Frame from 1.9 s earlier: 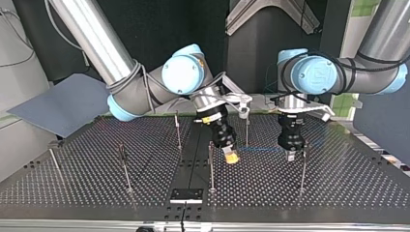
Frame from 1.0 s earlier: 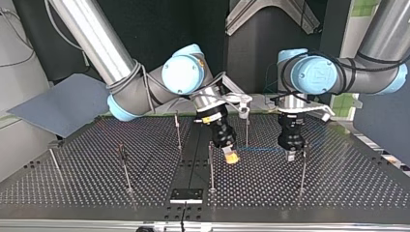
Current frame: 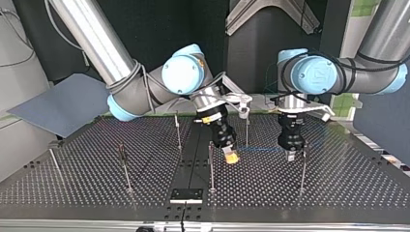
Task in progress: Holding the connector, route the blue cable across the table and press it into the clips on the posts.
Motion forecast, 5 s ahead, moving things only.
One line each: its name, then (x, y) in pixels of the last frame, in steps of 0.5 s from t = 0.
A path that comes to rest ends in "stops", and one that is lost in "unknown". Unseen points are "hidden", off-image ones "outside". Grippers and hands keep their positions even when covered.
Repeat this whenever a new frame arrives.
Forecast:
blue cable: (296, 140) (296, 140) (296, 140) (296, 140) (296, 140) (288, 134) (285, 130) (284, 129) (283, 124) (281, 118) (281, 115)
robot's left gripper: (291, 160) (291, 160) (291, 160) (291, 160) (292, 160) (289, 158) (278, 149) (280, 143) (282, 135) (280, 117) (274, 114)
robot's right gripper: (233, 154) (233, 154) (233, 154) (233, 154) (233, 153) (235, 152) (245, 136) (245, 140) (238, 140) (234, 136) (230, 120)

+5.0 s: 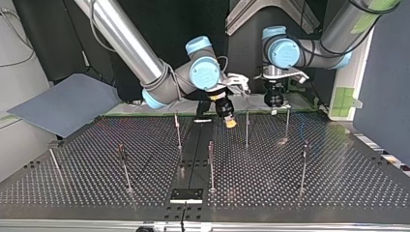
robot's left gripper: (274, 114) (268, 110) (261, 115) (264, 122) (266, 129) (268, 121) (261, 110) (247, 106) (231, 108) (229, 116) (224, 126)
robot's right gripper: (230, 120) (223, 116) (216, 118) (210, 122) (206, 125) (206, 125) (206, 125) (203, 126) (195, 127) stops

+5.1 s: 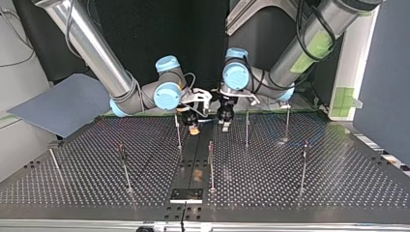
blue cable: (274, 119) (273, 119) (273, 119) (273, 119) (271, 119) (268, 119) (264, 118) (262, 119) (259, 122) (256, 127) (254, 129)
robot's left gripper: (223, 127) (224, 130) (225, 131) (227, 130) (229, 127) (229, 129) (230, 134) (229, 140) (233, 151) (237, 168) (239, 174)
robot's right gripper: (195, 127) (192, 128) (192, 128) (192, 129) (187, 136) (181, 141) (176, 142) (177, 144) (171, 151) (163, 156) (157, 161)

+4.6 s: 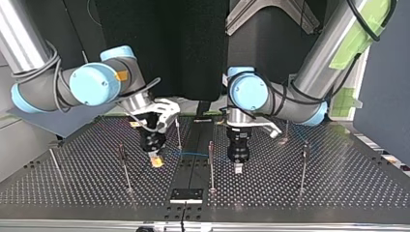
robot's left gripper: (238, 172) (238, 174) (237, 172) (235, 166) (235, 151) (231, 138) (213, 130) (200, 130) (193, 140) (187, 157) (188, 163)
robot's right gripper: (161, 157) (157, 163) (152, 169) (151, 169) (150, 169) stops

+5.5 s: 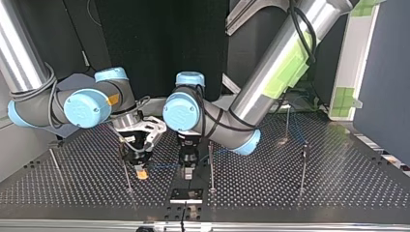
blue cable: (249, 131) (249, 131) (249, 130) (249, 130) (249, 129) (248, 129) (248, 128) (246, 125) (244, 122) stops
robot's left gripper: (188, 172) (193, 175) (190, 172) (193, 166) (196, 162) (204, 156) (205, 144) (206, 132) (206, 110) (206, 95) (199, 105)
robot's right gripper: (147, 169) (147, 169) (147, 169) (148, 168) (154, 159) (159, 155) (164, 144) (164, 127) (164, 114) (162, 108) (155, 109)

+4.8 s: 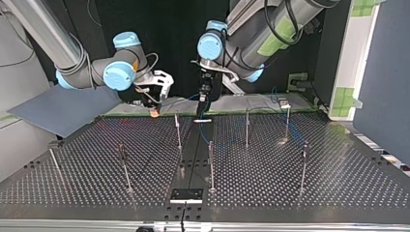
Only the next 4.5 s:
blue cable: (242, 120) (241, 122) (240, 123) (239, 125) (236, 126) (235, 126) (234, 127) (233, 128) stops
robot's left gripper: (202, 100) (197, 107) (193, 118) (195, 127) (194, 125) (193, 128) (194, 122) (178, 107) (160, 98) (158, 106)
robot's right gripper: (157, 109) (152, 110) (146, 115) (140, 119) (135, 121) (131, 124) (132, 125) (132, 126) (126, 129) (126, 128)

